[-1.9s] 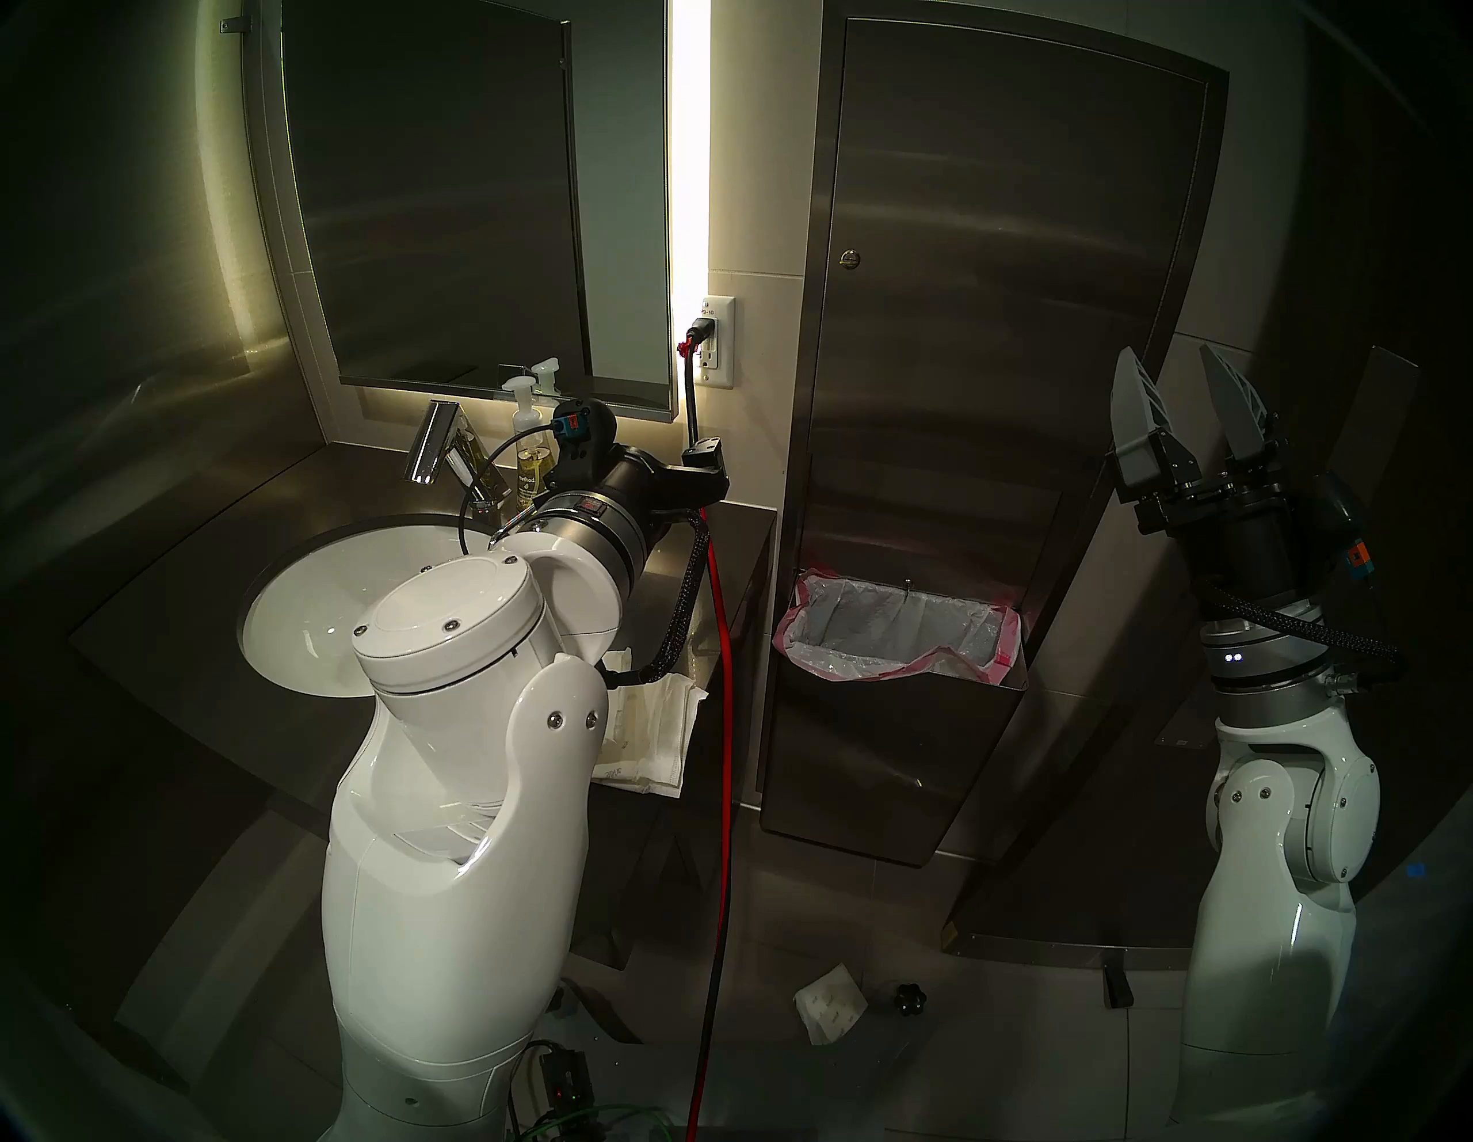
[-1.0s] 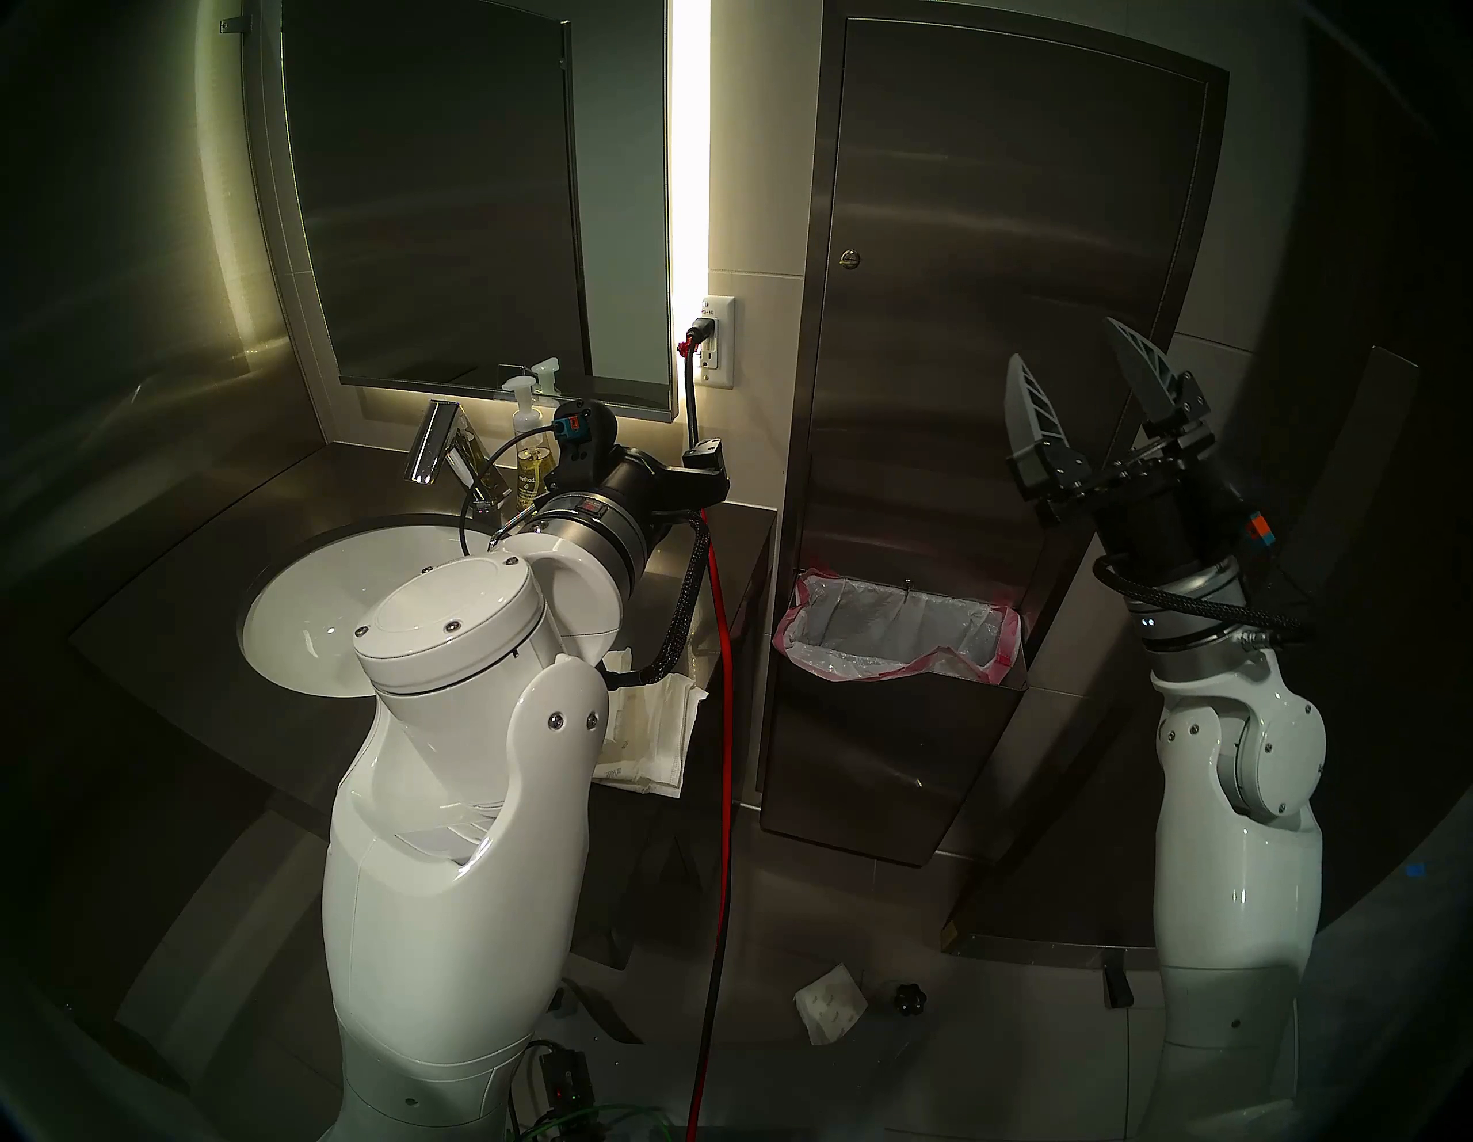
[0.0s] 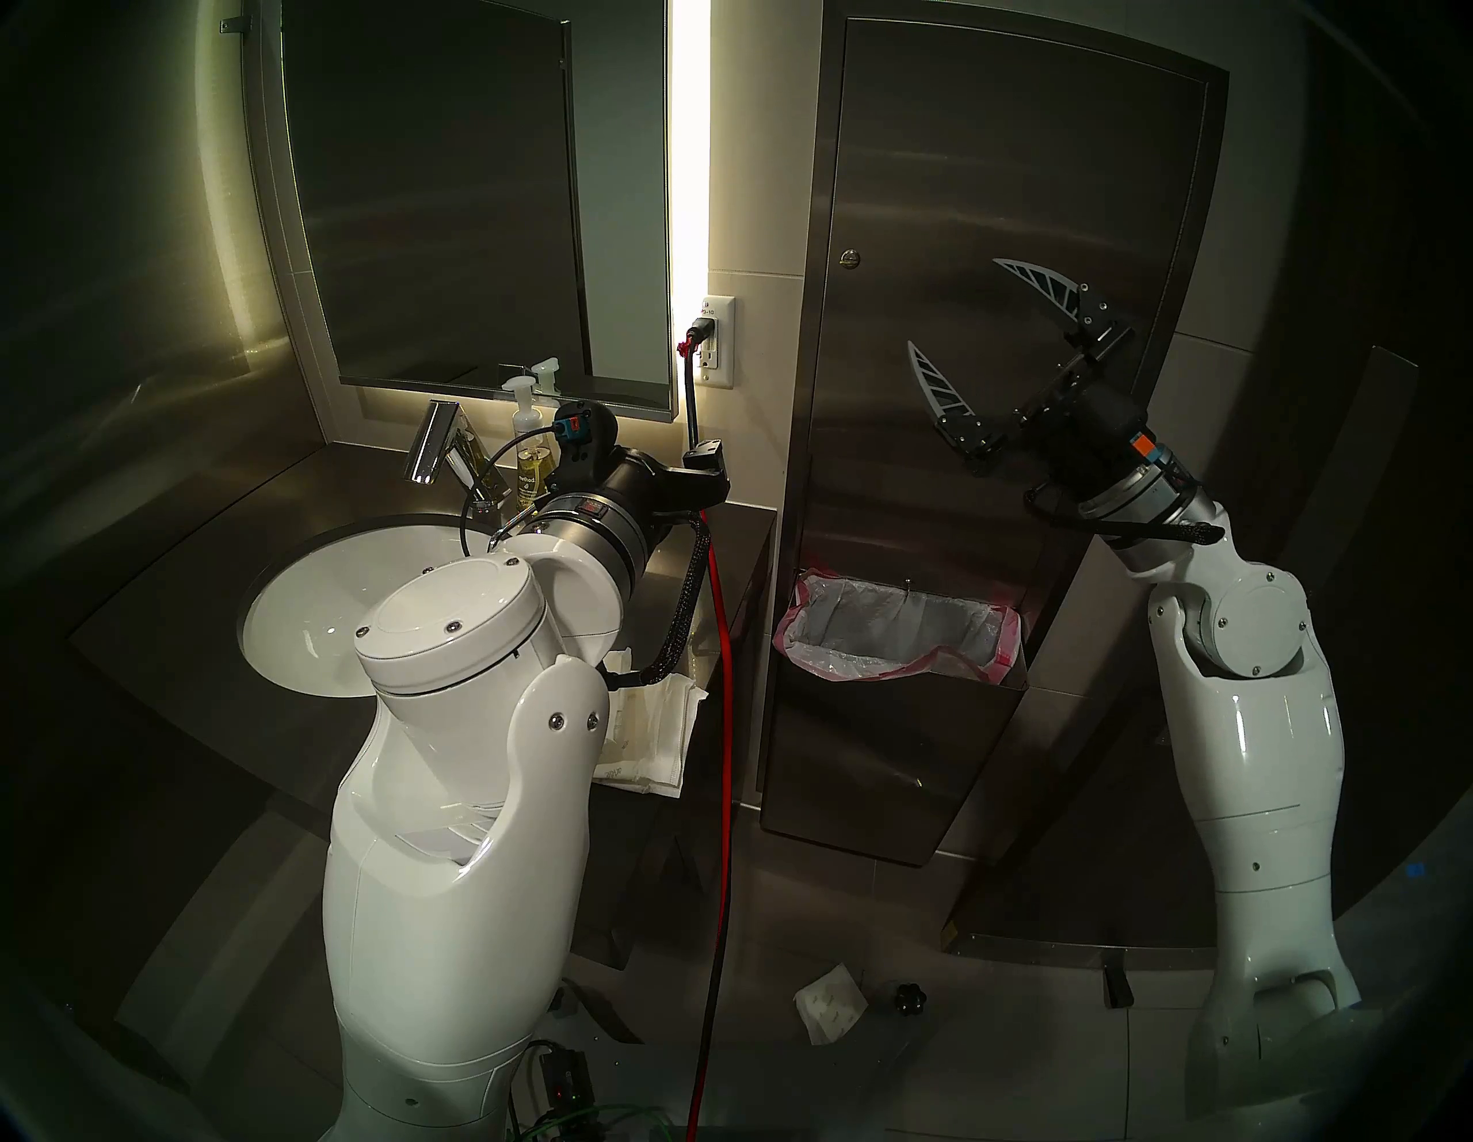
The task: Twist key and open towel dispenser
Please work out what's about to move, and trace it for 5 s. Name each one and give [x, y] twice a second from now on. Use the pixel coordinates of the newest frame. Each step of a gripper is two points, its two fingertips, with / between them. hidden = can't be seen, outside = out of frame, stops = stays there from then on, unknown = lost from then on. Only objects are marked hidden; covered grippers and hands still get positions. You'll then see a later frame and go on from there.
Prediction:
robot's right gripper: [1028, 290]/[944, 372] [998, 267]/[920, 355] [969, 218]/[885, 297] [946, 226]/[869, 292] [928, 210]/[858, 274] [950, 202]/[875, 260] [917, 227]/[837, 285] [848, 272]/[793, 343] [894, 275]/[843, 339] [903, 264]/[850, 324] [907, 250]/[857, 308]

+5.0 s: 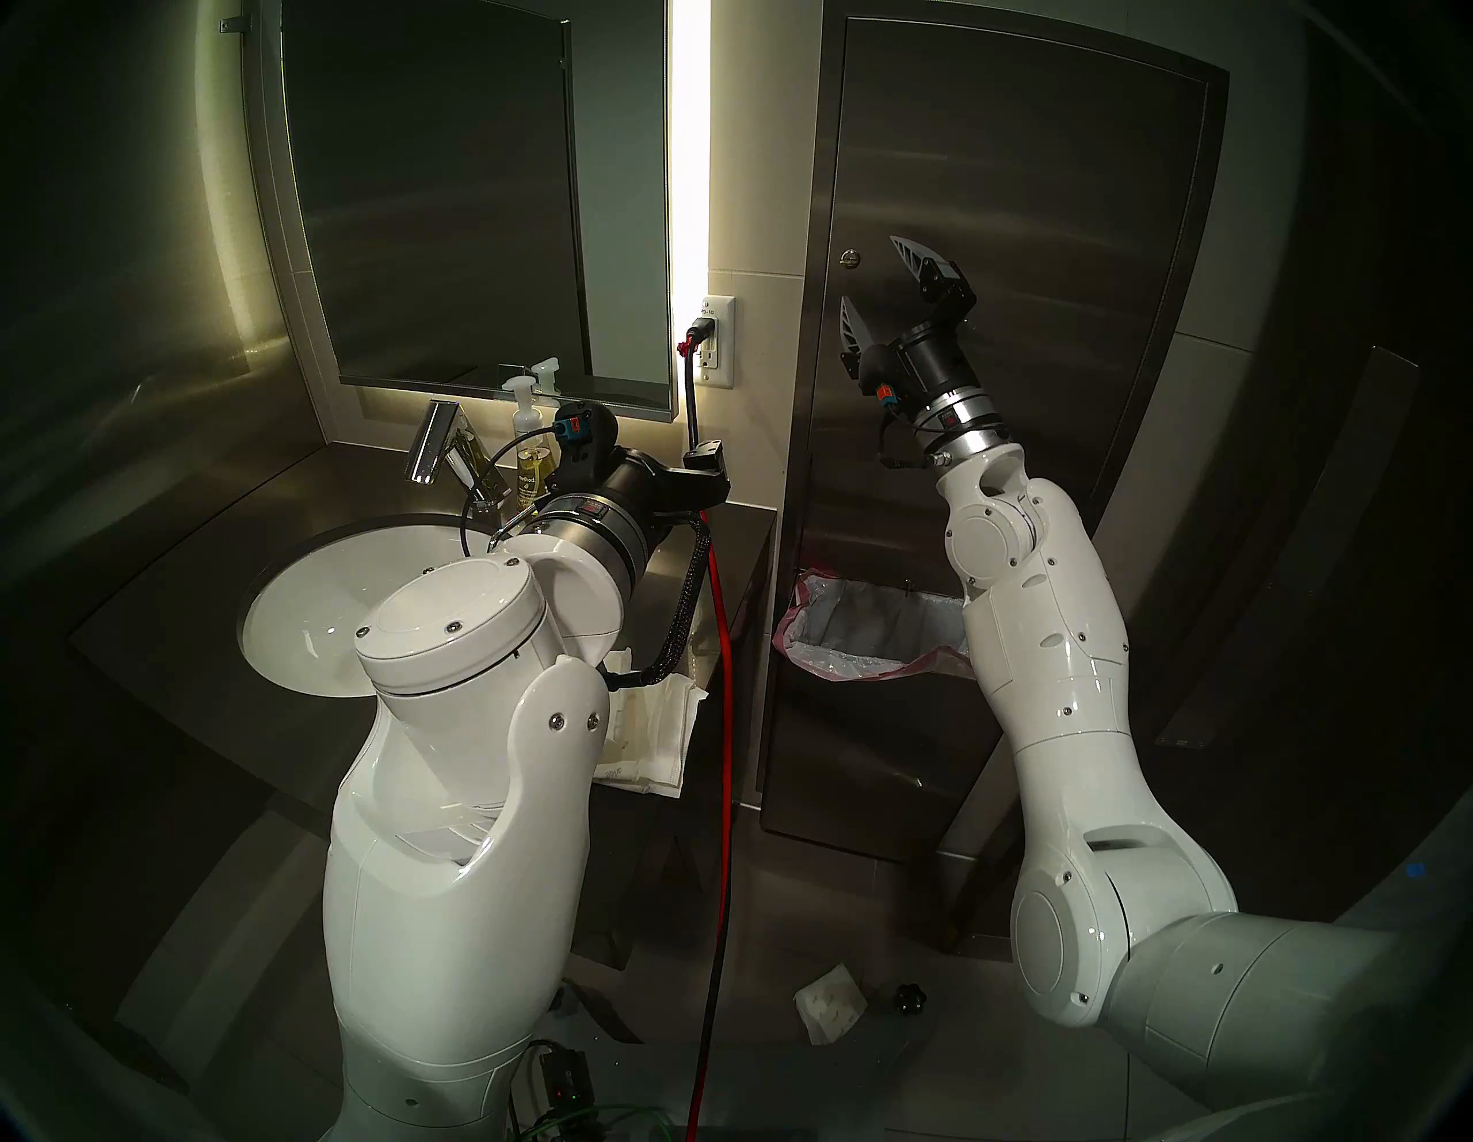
robot's right gripper: [907, 250]/[857, 308] [909, 235]/[857, 291] [915, 233]/[861, 287] [906, 236]/[853, 291] [897, 220]/[845, 276] [913, 238]/[867, 284] [893, 238]/[860, 272] [874, 250]/[847, 279] [882, 252]/[881, 253] [906, 222]/[861, 262] [882, 253]/[836, 299]

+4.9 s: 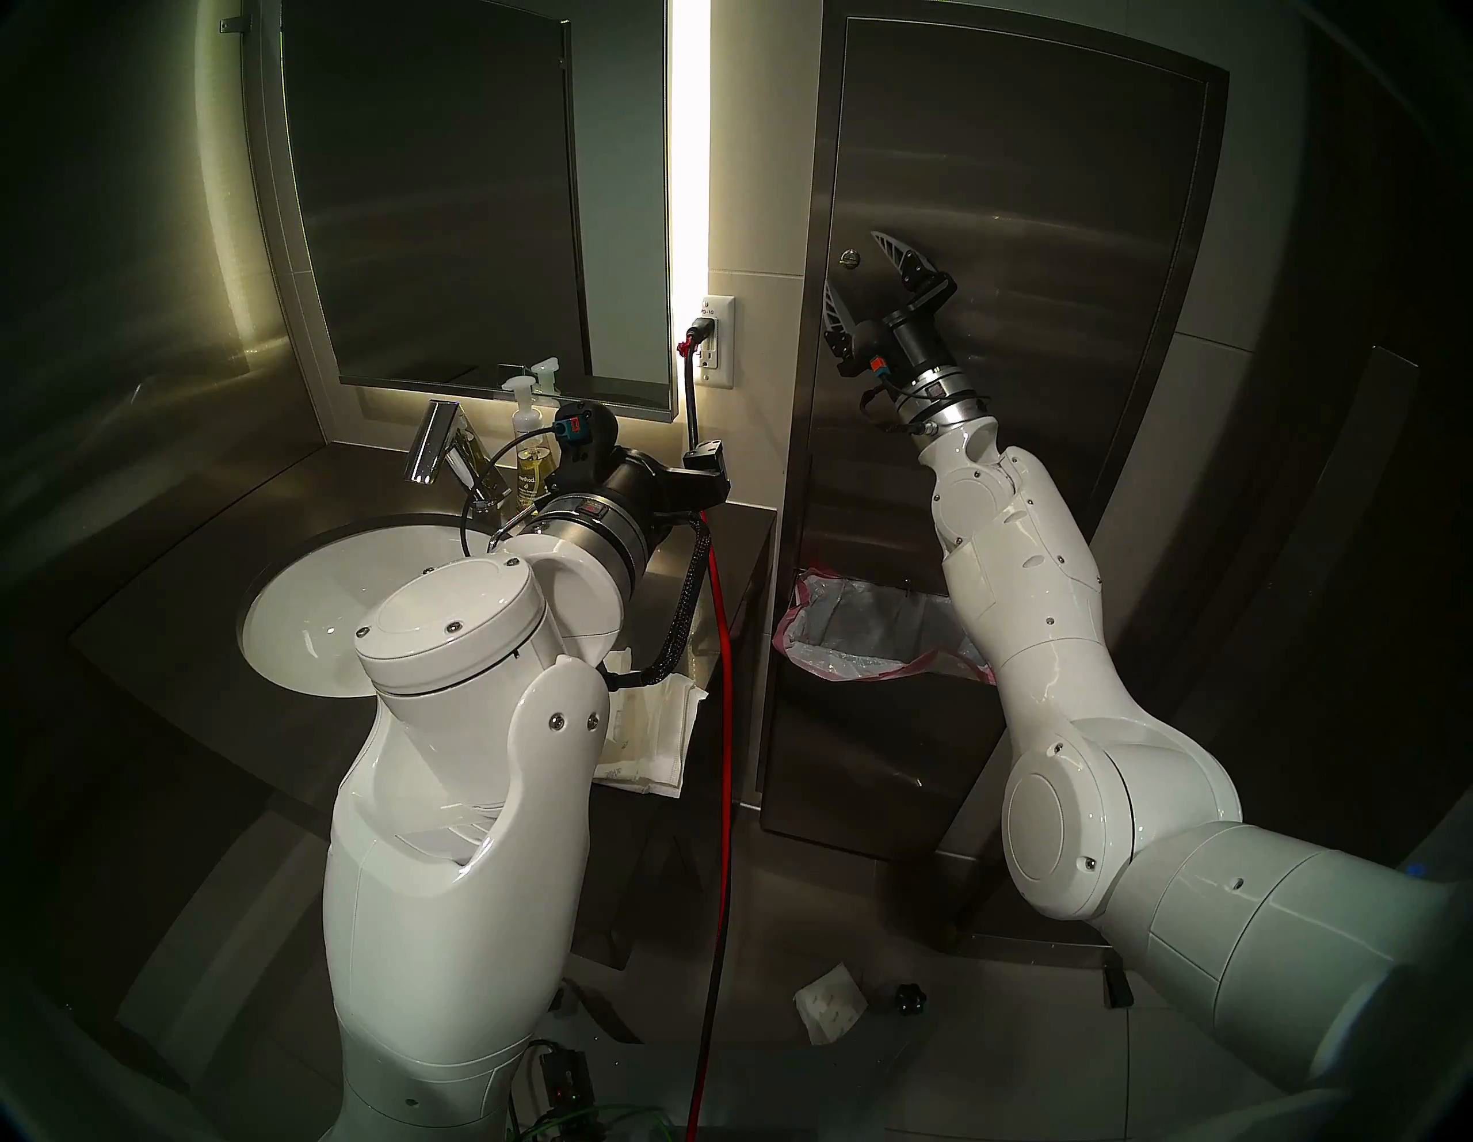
robot's right gripper: [885, 244]/[840, 289] [894, 249]/[848, 294] [886, 255]/[861, 278] [885, 246]/[853, 277] [871, 264]/[860, 275] [865, 266]/[863, 267] [866, 259]/[856, 268] [864, 261]/[862, 262] [869, 261]/[867, 261] [977, 205]/[975, 205] [1044, 202]/[957, 186]

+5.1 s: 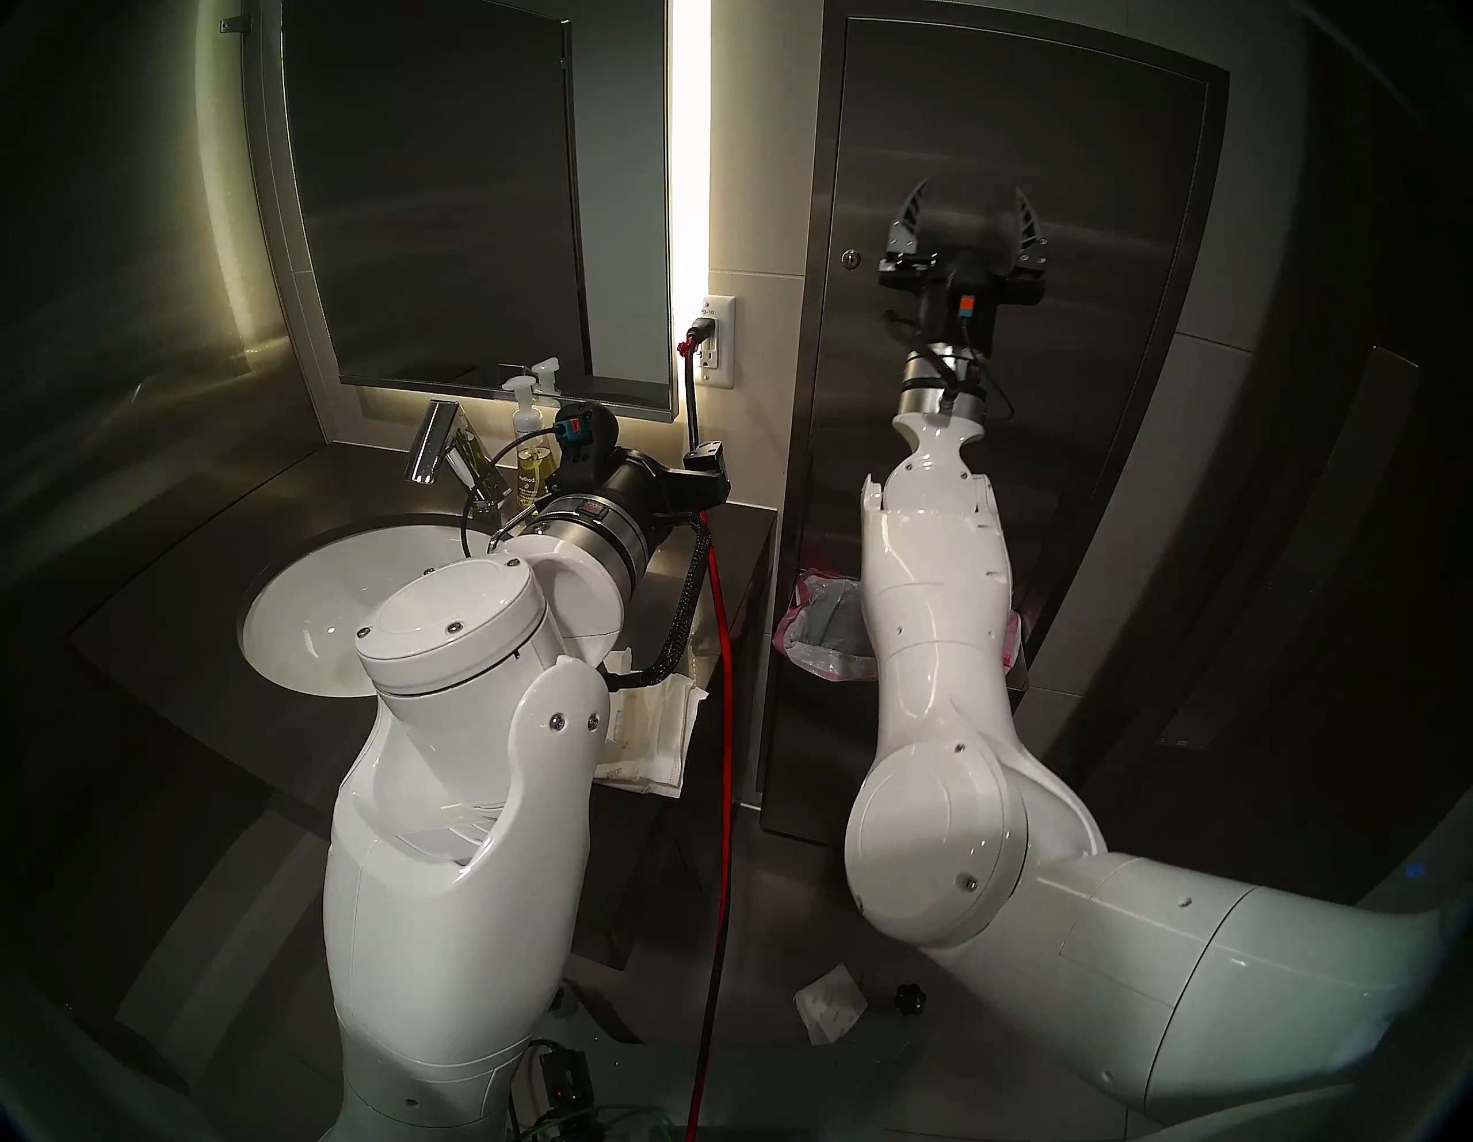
robot's right gripper: [1020, 206]/[931, 196] [944, 260]/[860, 266] [926, 248]/[847, 256] [911, 244]/[861, 249] [891, 258]/[867, 260] [895, 256]/[853, 260] [886, 259]/[847, 263] [873, 256]/[842, 259] [874, 263]/[845, 266] [863, 266]/[851, 267] [861, 268]/[859, 268]

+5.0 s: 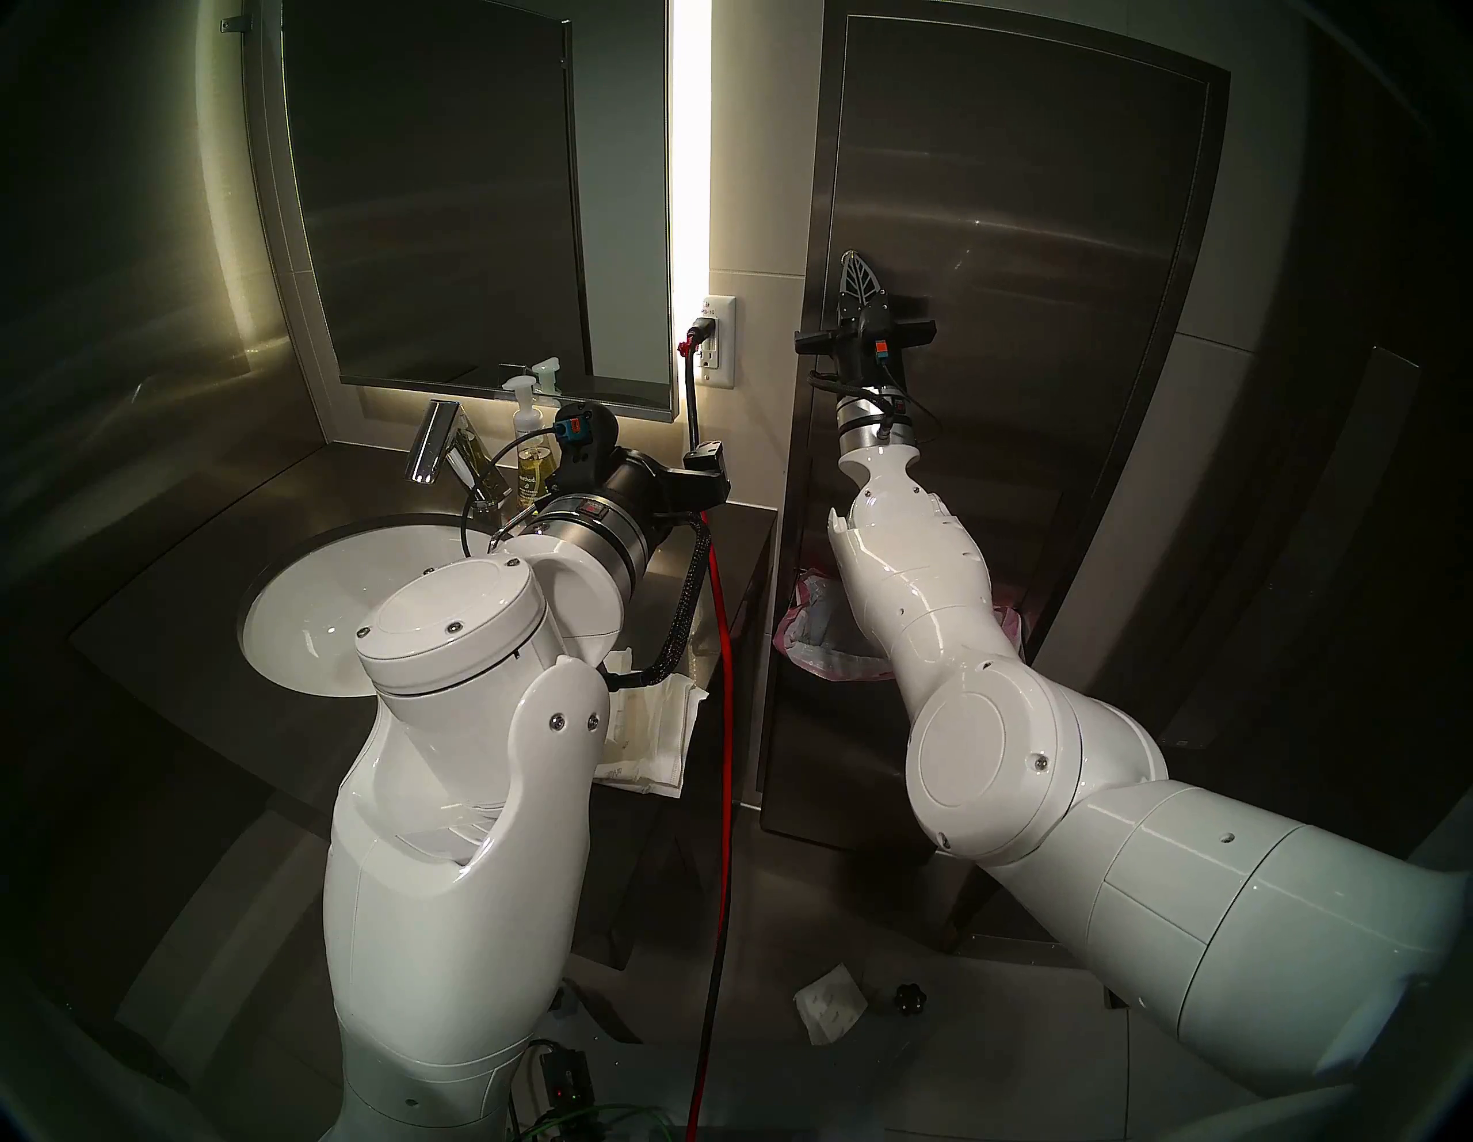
robot's left gripper: [605, 471]/[693, 458] [605, 471]/[693, 458] [605, 471]/[693, 458] [605, 472]/[693, 459] [606, 473]/[693, 461] [606, 475]/[694, 461] [606, 475]/[694, 462] [591, 473]/[678, 459] [635, 461]/[639, 461] [670, 436]/[673, 436] [677, 406]/[680, 406]
robot's right gripper: [861, 268]/[859, 268] [863, 276]/[861, 276] [878, 288]/[876, 289] [886, 284]/[883, 285] [1068, 255]/[1065, 255] [1230, 323]/[1132, 305] [1279, 349]/[1173, 337] [1300, 355]/[1183, 350] [1307, 384]/[1181, 393] [1306, 421]/[1180, 448] [1304, 448]/[1184, 493]

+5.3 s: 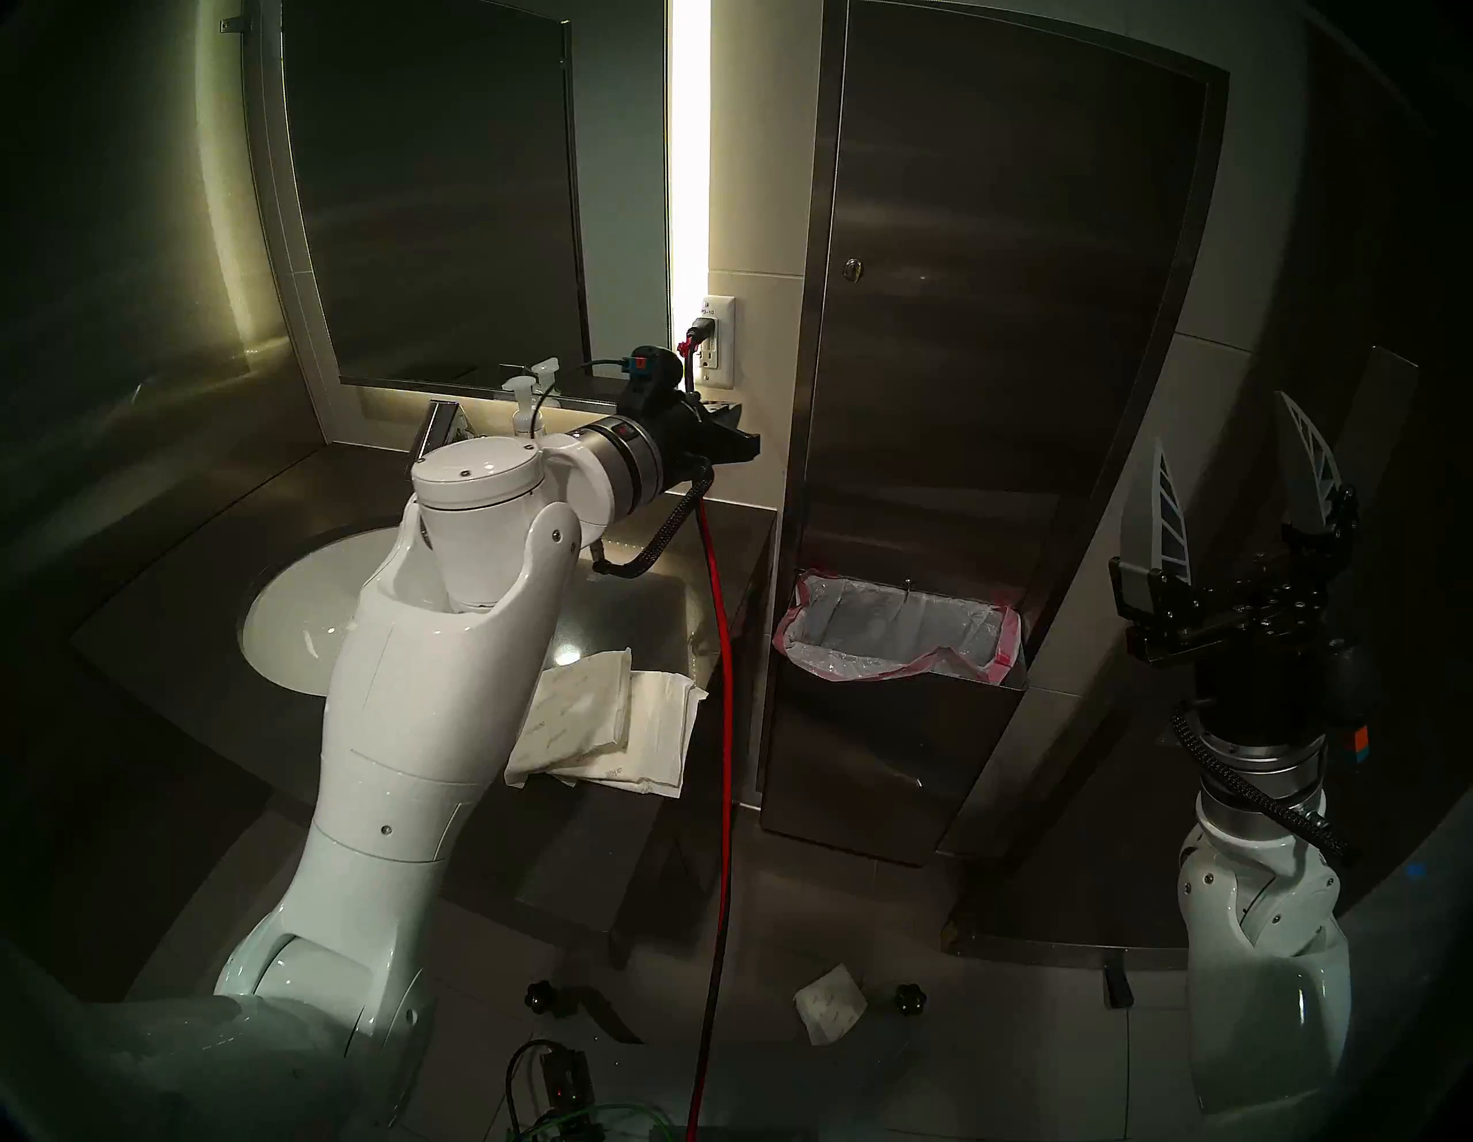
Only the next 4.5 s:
robot's left gripper: [717, 411]/[720, 412] [754, 394]/[757, 394] [761, 384]/[763, 384] [795, 377]/[797, 377] [821, 373]/[823, 374] [815, 360]/[817, 360] [801, 334]/[803, 334] [781, 320]/[783, 320] [769, 316]/[771, 316] [784, 331]/[785, 331]
robot's right gripper: [1303, 456]/[1187, 509] [1300, 464]/[1188, 527] [1301, 469]/[1192, 539] [1304, 471]/[1199, 545] [1309, 472]/[1207, 550] [1316, 474]/[1221, 557] [1341, 473]/[1268, 543] [1351, 471]/[1293, 531] stops

